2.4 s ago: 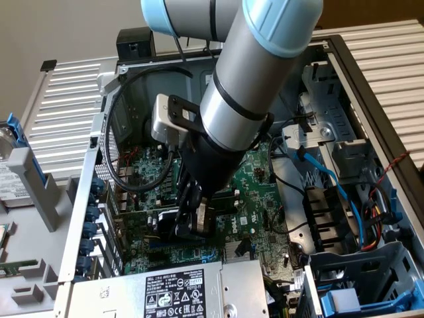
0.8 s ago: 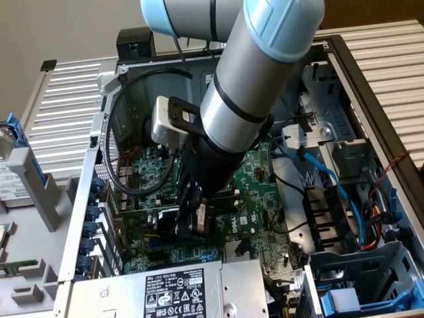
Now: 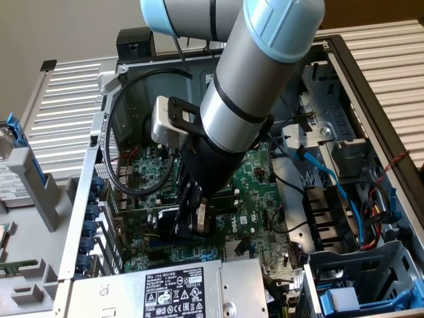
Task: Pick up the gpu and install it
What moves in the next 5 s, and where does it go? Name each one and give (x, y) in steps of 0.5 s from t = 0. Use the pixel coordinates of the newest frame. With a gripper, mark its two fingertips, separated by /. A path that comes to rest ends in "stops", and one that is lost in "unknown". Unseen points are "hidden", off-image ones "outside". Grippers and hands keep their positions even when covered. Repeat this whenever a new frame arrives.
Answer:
black robot gripper: (175, 240)/(176, 226) (175, 240)/(176, 226) (175, 242)/(176, 224) (176, 245)/(177, 219) (176, 248)/(177, 214) (175, 246)/(176, 208) (172, 238)/(174, 201) (169, 228)/(171, 191) (167, 221)/(169, 184) stops

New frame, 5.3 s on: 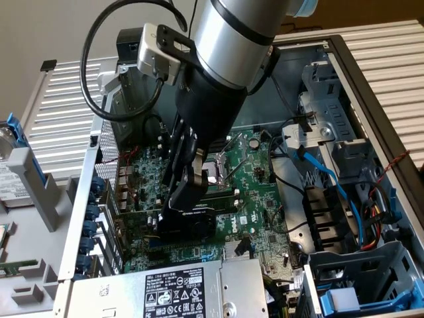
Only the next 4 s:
black robot gripper: (166, 219)/(168, 183) (166, 219)/(168, 183) (166, 219)/(168, 183) (167, 216)/(168, 188) (168, 210)/(169, 197) (168, 208)/(169, 203) (169, 211)/(170, 206) (169, 214)/(170, 209) (170, 216)/(170, 211)

